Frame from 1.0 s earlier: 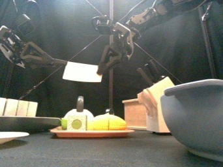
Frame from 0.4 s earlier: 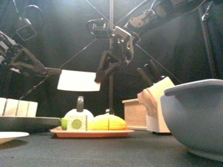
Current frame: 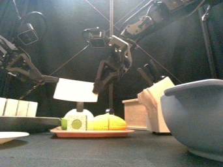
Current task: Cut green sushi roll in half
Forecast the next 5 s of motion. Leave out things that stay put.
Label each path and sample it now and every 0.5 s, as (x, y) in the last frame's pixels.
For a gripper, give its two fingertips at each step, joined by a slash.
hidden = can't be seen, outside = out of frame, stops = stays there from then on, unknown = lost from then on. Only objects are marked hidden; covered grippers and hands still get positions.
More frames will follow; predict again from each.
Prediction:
cleaver with black handle: (72, 89) (75, 101) (74, 103) (74, 103) (73, 104) (74, 106) (74, 110) (74, 113) (75, 116) (75, 117) (75, 112)
robot's left gripper: (45, 84)/(40, 80) (46, 93)/(41, 90) (46, 94)/(41, 90) (45, 94)/(40, 90) (44, 95)/(39, 92) (44, 99)/(39, 95) (45, 101)/(40, 98) (45, 101)/(41, 98) (47, 107)/(42, 104) (46, 105)/(40, 102) (44, 103)/(38, 99)
robot's right gripper: (98, 93)/(98, 94) (98, 101)/(99, 102) (98, 102)/(99, 102) (99, 104)/(99, 104) (99, 105)/(99, 106) (100, 109)/(101, 109) (100, 114)/(101, 114) (101, 119)/(101, 119) stops

